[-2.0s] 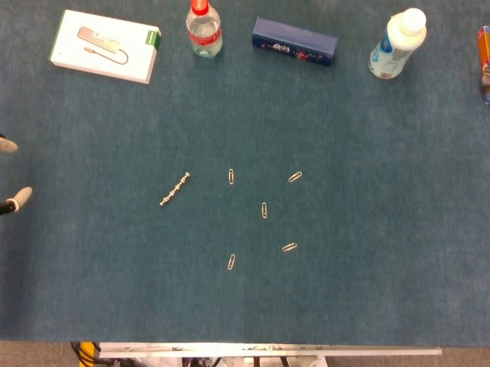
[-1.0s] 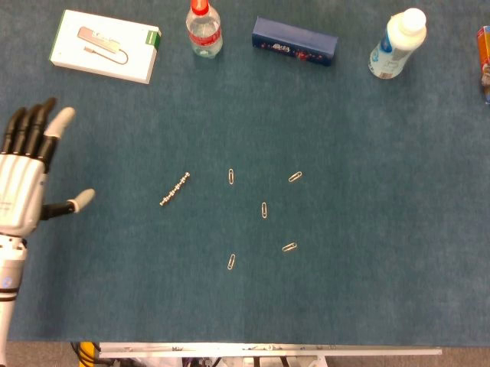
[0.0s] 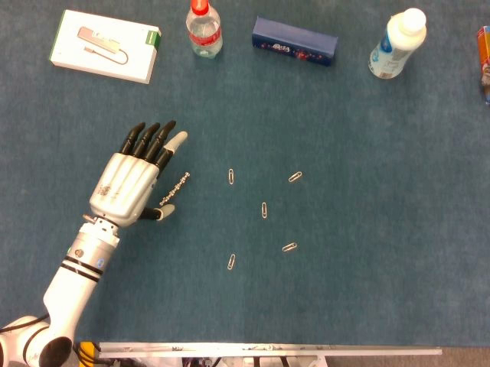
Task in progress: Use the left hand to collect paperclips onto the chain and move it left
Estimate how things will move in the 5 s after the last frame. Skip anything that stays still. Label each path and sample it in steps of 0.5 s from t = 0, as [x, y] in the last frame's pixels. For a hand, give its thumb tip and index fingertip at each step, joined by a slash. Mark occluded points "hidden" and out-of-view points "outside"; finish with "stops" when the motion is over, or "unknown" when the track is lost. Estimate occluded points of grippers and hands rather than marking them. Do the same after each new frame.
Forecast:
silver magnetic bead chain: [175, 189] [175, 189] [175, 189] [174, 189] [173, 188] [167, 179] [167, 180] [162, 175] stops
left robot hand: [174, 206]/[186, 133] [179, 205]/[192, 133] [183, 206]/[197, 136] [182, 204]/[194, 135] [169, 200]/[177, 130] [149, 186]/[149, 113] [158, 194]/[163, 123] [145, 179]/[145, 108] [145, 182]/[145, 109] [150, 192]/[154, 126] [155, 195]/[159, 156]

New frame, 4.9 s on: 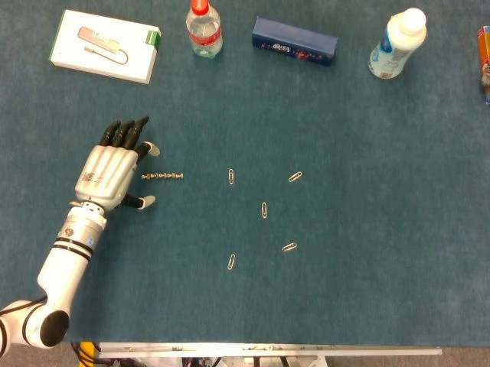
silver magnetic bead chain: [162, 176] [162, 176] [162, 176] [162, 176] [162, 176] [161, 176] [159, 176] [154, 175] [146, 176] [140, 176] [146, 173]
left robot hand: [155, 197]/[158, 154] [157, 187]/[160, 162] [156, 185]/[156, 168] [155, 181]/[152, 168] [154, 180]/[151, 171] [152, 179]/[149, 171] [151, 179]/[145, 173] [145, 179]/[139, 174] [137, 180]/[130, 174] [130, 180]/[124, 175] [137, 177]/[129, 172]

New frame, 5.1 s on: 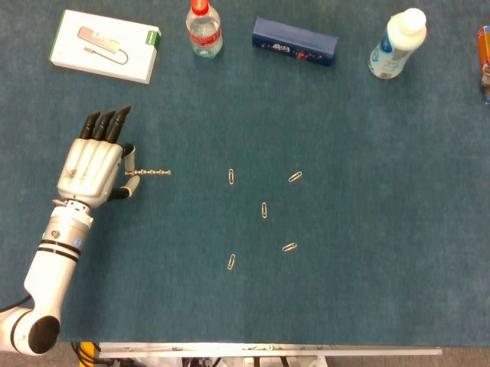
silver magnetic bead chain: [148, 172] [170, 167] [191, 170] [205, 173] [209, 174] [211, 175] [212, 183] [218, 195] [234, 203] [241, 206] [241, 206]
silver paperclip: [231, 177] [231, 177] [231, 177] [231, 177] [231, 177] [231, 178] [232, 185] [238, 197] [253, 206] [261, 209] [260, 208]
left robot hand: [139, 176]/[130, 171] [160, 171]/[152, 165] [181, 173]/[174, 168] [195, 175]/[188, 170] [199, 176]/[193, 171] [202, 178]/[195, 172] [202, 186]/[195, 180] [208, 198]/[201, 192] [223, 206]/[217, 200] [231, 209]/[225, 202] [232, 209]/[225, 202]

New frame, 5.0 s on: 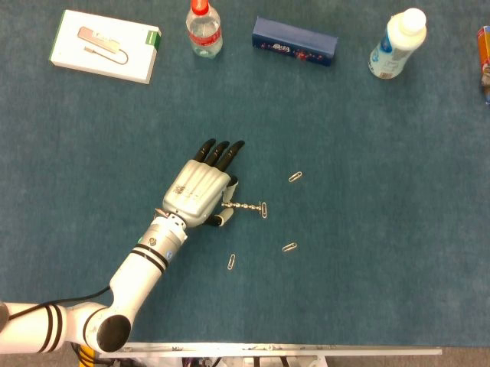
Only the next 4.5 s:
silver magnetic bead chain: [241, 206] [247, 212] [220, 196] [173, 175] [129, 161] [114, 158] [117, 168] [118, 182] stops
silver paperclip: [260, 208] [266, 213] [239, 193] [187, 167] [133, 148] [119, 148] [117, 155] [114, 163] stops
silver paperclip: [264, 210] [269, 213] [243, 193] [190, 166] [136, 146] [121, 145] [119, 153] [113, 161] stops
left robot hand: [232, 209]/[225, 202] [237, 215]/[230, 209] [212, 201]/[204, 196] [171, 185]/[161, 181] [134, 171]/[122, 170] [119, 166]/[107, 166] [119, 180]/[102, 103] [98, 174]/[74, 101] [57, 168]/[28, 116] [47, 189]/[25, 141]

